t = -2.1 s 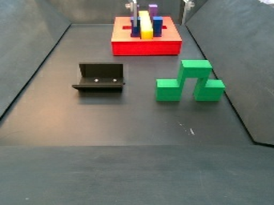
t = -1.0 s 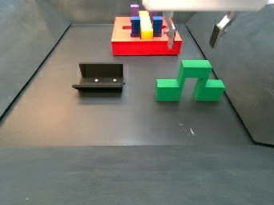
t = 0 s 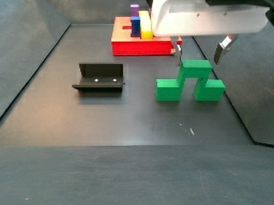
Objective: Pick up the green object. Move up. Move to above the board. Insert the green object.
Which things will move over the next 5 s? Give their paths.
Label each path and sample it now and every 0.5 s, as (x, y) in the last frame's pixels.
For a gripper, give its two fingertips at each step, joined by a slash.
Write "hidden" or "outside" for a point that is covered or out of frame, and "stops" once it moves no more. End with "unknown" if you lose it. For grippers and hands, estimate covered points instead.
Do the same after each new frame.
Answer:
green arch-shaped block: (191, 82) (191, 82) (191, 82) (192, 82) (194, 81) (196, 80) (195, 79) (195, 78) (198, 63) (213, 22) hidden
gripper: (177, 63)/(214, 62) (179, 74)/(214, 73) (178, 82)/(213, 80) (178, 83)/(213, 81) (178, 79)/(212, 78) (188, 78)/(204, 78) (186, 76)/(201, 75) (186, 76)/(201, 75) (191, 61)/(208, 60) (208, 3)/(229, 3) outside

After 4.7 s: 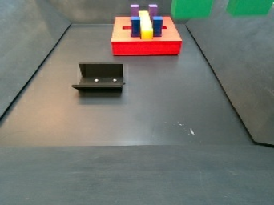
green arch-shaped block: (222, 1) hidden hidden hidden hidden hidden (146, 7) (146, 10) (146, 13) (145, 15) (144, 16)
gripper: outside outside outside outside outside outside outside/(150, 0) (141, 3)/(152, 4) (141, 8)/(151, 8) (139, 10)/(149, 10) (138, 10)/(148, 10)

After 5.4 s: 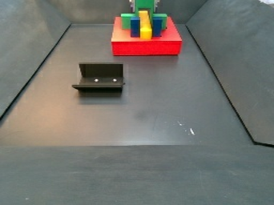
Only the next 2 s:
gripper: (138, 10)/(148, 10) (138, 10)/(149, 10) (139, 10)/(149, 10) (139, 11)/(149, 11) (139, 16)/(149, 17)

